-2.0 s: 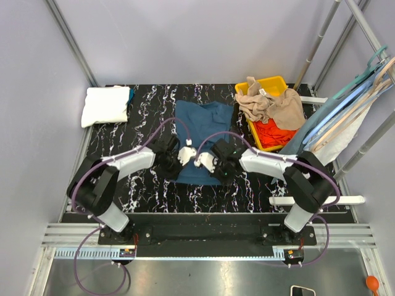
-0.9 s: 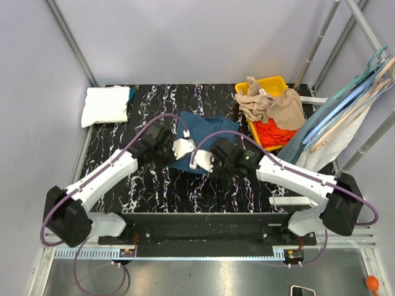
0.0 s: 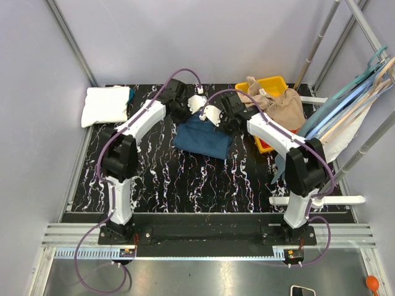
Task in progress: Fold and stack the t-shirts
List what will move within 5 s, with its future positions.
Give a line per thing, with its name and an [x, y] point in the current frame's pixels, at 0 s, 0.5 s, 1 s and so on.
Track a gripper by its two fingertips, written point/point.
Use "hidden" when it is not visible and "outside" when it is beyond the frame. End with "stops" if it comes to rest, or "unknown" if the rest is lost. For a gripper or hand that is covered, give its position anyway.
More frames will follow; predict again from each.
dark blue t-shirt: [204, 137] [204, 133] [202, 127] [201, 125] stops
robot's left gripper: [184, 122]/[184, 122] [189, 118]/[189, 118] [186, 108]/[188, 111] [183, 101]/[188, 108] [179, 90]/[191, 103] [176, 77]/[190, 89] [169, 79]/[184, 90] [161, 82]/[177, 94] [162, 89]/[176, 102] stops
robot's right gripper: [228, 133]/[228, 133] [230, 130]/[230, 130] [231, 131]/[234, 125] [232, 125]/[235, 118] [232, 125]/[235, 118] [234, 126]/[237, 119] [236, 122]/[241, 112] [231, 118]/[237, 106] [225, 120]/[231, 109] [226, 118]/[228, 113] [227, 115]/[227, 115]

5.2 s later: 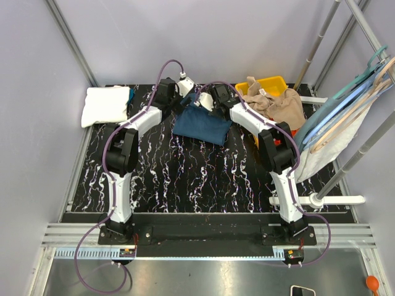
dark blue t-shirt: [201, 121] [201, 121] [201, 120] [201, 121] [201, 120] [201, 120] [201, 118] [203, 115] [203, 117] [197, 131] [196, 140]
robot's left gripper: [166, 93]/[180, 105] [179, 95]/[192, 107] [178, 93]/[191, 104] [175, 98]/[189, 109] [170, 96]/[184, 107] [162, 91]/[178, 102] [148, 93]/[165, 102] [149, 97]/[165, 106] [149, 100]/[165, 109] [146, 104]/[161, 115] [140, 116]/[155, 128]
robot's right gripper: [227, 114]/[228, 114] [229, 112]/[229, 111] [231, 116]/[235, 107] [231, 114]/[237, 103] [233, 108]/[242, 97] [221, 104]/[231, 93] [216, 111]/[225, 100] [219, 104]/[227, 94] [220, 107]/[228, 97] [211, 121]/[218, 109] [212, 149]/[216, 135]

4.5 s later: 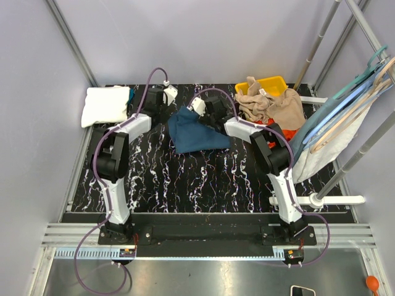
dark blue t-shirt: [197, 131] [196, 140] [195, 149] [194, 154] [194, 154] [194, 154] [194, 154] [194, 154] [194, 154] [195, 156] [198, 160]
robot's left gripper: [146, 104]/[161, 115] [140, 116]/[155, 128] [156, 125]/[165, 137] [165, 135]/[171, 144] [175, 140]/[181, 149] [175, 140]/[181, 149] [174, 140]/[180, 150] [172, 140]/[179, 150] [173, 141]/[179, 151] [178, 144]/[184, 155] [182, 150]/[184, 154]
robot's right gripper: [211, 121]/[218, 109] [212, 149]/[216, 135] [215, 149]/[219, 135] [217, 149]/[224, 132] [219, 148]/[226, 131] [221, 147]/[229, 129] [221, 148]/[229, 130] [222, 151]/[229, 133] stops

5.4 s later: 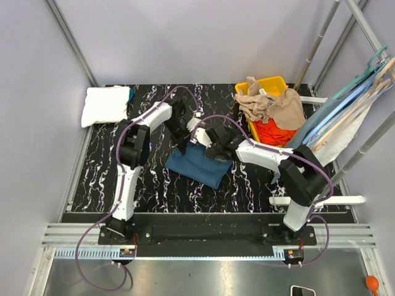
dark blue t-shirt: [199, 162] [193, 157] [159, 127] [140, 110] [113, 104] [108, 102] [106, 103] stops
robot's left gripper: [185, 154]/[185, 155] [178, 149]/[178, 149] [142, 118]/[142, 119] [118, 103]/[118, 104] [96, 99]/[96, 99] [88, 95]/[88, 95] [87, 111]/[87, 111] [73, 104]/[92, 110] [85, 103]/[107, 108] [129, 108]/[150, 113] [135, 106]/[157, 112]
robot's right gripper: [223, 152]/[229, 134] [226, 152]/[233, 134] [229, 155]/[235, 136] [230, 157]/[236, 139] [231, 159]/[238, 142] [232, 162]/[239, 144] [232, 163]/[239, 145] [232, 164]/[239, 146] [231, 157]/[240, 140] [228, 118]/[245, 105] [229, 109]/[250, 98]

